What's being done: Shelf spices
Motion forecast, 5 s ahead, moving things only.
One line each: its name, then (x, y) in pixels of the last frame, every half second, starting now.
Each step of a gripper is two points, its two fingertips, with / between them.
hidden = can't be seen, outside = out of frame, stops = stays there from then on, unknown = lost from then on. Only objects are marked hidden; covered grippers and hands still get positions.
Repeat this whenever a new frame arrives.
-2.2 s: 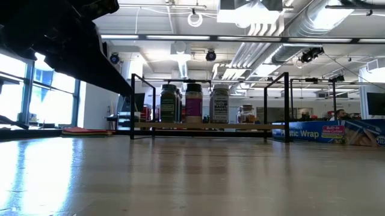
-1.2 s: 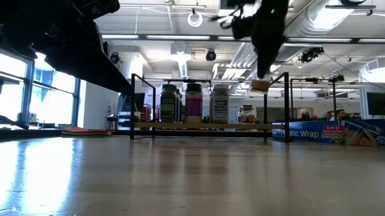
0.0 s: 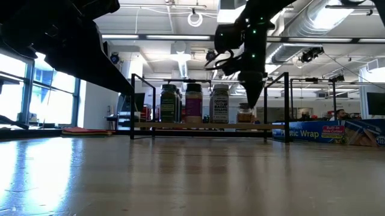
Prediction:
robot's left gripper: (133, 92)/(132, 92) (134, 91)/(133, 91) (134, 91)/(133, 91) (134, 91)/(133, 91) (134, 91)/(133, 91) (134, 91)/(133, 91) (134, 91)/(133, 91) (135, 90)/(134, 89) (141, 84)/(139, 84) (148, 79)/(147, 78) (148, 79)/(147, 78)
robot's right gripper: (250, 109)/(252, 106) (240, 93)/(243, 92) (243, 101)/(244, 101) (255, 102)/(256, 102) (242, 103)/(243, 103) (247, 104)/(248, 104) (246, 96)/(247, 96) (332, 41)/(333, 44) outside outside outside

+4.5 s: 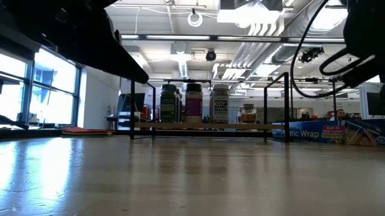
small glass jar with orange label: hidden hidden hidden hidden hidden (370, 132) (370, 132) (362, 129) (320, 115) (279, 100) (253, 95)
robot's right gripper: outside outside outside outside (345, 100)/(345, 100) (311, 47)/(311, 47) (371, 68)/(363, 69) (365, 119)/(365, 118) (375, 131)/(377, 130) (278, 61)/(284, 67) (250, 101)/(253, 101)

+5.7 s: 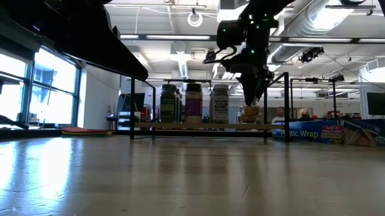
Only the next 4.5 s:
robot's left gripper: (147, 76)/(146, 74) (146, 76)/(145, 74) (125, 23)/(125, 18) outside (96, 34)/(96, 34) (91, 36)/(91, 36) (95, 50)/(95, 50) (96, 43)/(96, 42) (99, 46)/(99, 46) (100, 48)/(100, 47)
robot's right gripper: (247, 106)/(253, 105) (245, 103)/(252, 102) (287, 8)/(284, 22) outside (342, 12)/(331, 26) (338, 25)/(325, 36) (310, 46)/(303, 53) stops

